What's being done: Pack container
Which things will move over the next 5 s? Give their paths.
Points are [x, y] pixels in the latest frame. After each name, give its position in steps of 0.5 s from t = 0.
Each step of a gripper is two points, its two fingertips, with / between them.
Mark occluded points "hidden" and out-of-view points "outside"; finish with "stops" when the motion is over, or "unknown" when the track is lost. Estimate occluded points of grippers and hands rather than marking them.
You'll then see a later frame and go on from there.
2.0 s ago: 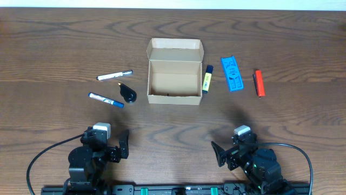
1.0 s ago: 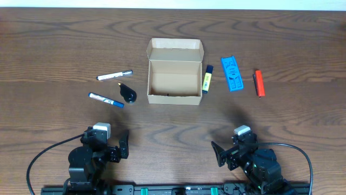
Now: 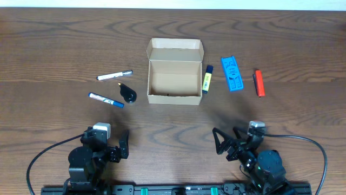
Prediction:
blue rectangular eraser: [232, 74] [232, 74] [232, 74] [232, 74] [232, 74] [230, 75] [229, 75] [226, 68] [195, 57] [171, 73] [171, 81]
robot's right gripper: [214, 129]/[234, 127] [215, 126]/[236, 127] [224, 89]/[251, 87] [226, 78]/[251, 72] [222, 76]/[244, 69] [221, 75]/[240, 69] [222, 74]/[232, 72] [229, 57]/[241, 55] [178, 62]/[188, 53] [167, 78]/[173, 66] [168, 88]/[173, 73]

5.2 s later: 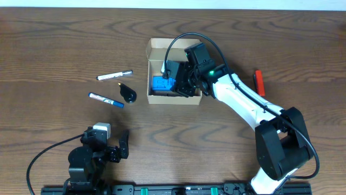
red and black stapler: [259, 83] [259, 83] [259, 83] [259, 83] [259, 83] [259, 83] [257, 78] [251, 65] [246, 52] hidden hidden
robot's right gripper: [171, 89]/[175, 74] [168, 86]/[176, 70] [172, 67]/[172, 67] [205, 70]/[205, 70] [245, 71]/[273, 71] [254, 72]/[280, 72] [247, 85]/[265, 84] [253, 85]/[257, 85] [247, 58]/[251, 57] [198, 62]/[200, 58] [185, 64]/[185, 60]

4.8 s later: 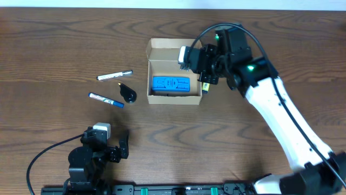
red and black stapler: hidden [180, 58] [175, 64] [178, 82] [178, 83] [173, 83] [168, 83] [166, 88] [170, 94] stops
robot's right gripper: [190, 65]/[190, 61] [176, 59]/[177, 55] [169, 66]/[171, 63] [176, 84]/[176, 80] [176, 83]/[176, 79] [169, 84]/[168, 81] [168, 89]/[168, 85] [167, 92]/[166, 88] [167, 94]/[166, 86] [160, 67]/[162, 58] [176, 57]/[195, 45]

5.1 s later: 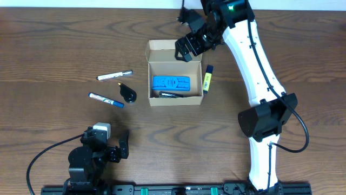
yellow highlighter: [208, 79] [208, 79] [208, 79] [208, 80] [211, 81] [215, 78] [212, 47] [190, 68] [191, 82] stops
robot's right gripper: [180, 57]/[202, 47] [210, 53]/[238, 55] [207, 64]/[230, 69] [205, 74]/[222, 78] [209, 78]/[218, 80] [215, 79]/[219, 80] [206, 41]/[210, 41] [188, 68]/[192, 67] [188, 79]/[193, 78] [190, 76]/[195, 76] [188, 77]/[197, 76]

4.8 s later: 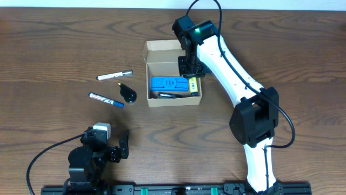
robot's left gripper: [102, 127]/[128, 132] [102, 127]/[128, 132] [102, 127]/[128, 132] [102, 127]/[128, 132] [102, 127]/[128, 132] [102, 127]/[128, 131] [107, 122]/[131, 125] [95, 114]/[120, 110] [93, 86]/[119, 80] [102, 86]/[126, 79] [113, 96]/[135, 87]
robot's right gripper: [190, 77]/[195, 76] [188, 77]/[197, 76] [189, 56]/[197, 55] [203, 69]/[210, 68] [223, 122]/[236, 118] [222, 142]/[251, 132] stops

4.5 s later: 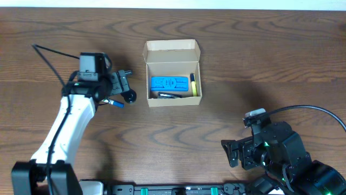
black correction tape dispenser: [128, 93] [128, 93] [128, 93] [128, 93] [129, 92] [128, 89] [126, 87] hidden hidden [182, 91] [183, 92]
robot's left gripper: [102, 86]/[126, 79] [113, 96]/[135, 87] [119, 96]/[139, 85] [124, 95]/[136, 87] [126, 95]/[134, 90] [126, 94]/[133, 90] [126, 74]/[134, 71] [160, 70]/[168, 69] [161, 80]/[168, 79] [162, 83]/[164, 83] [161, 79]/[164, 79]

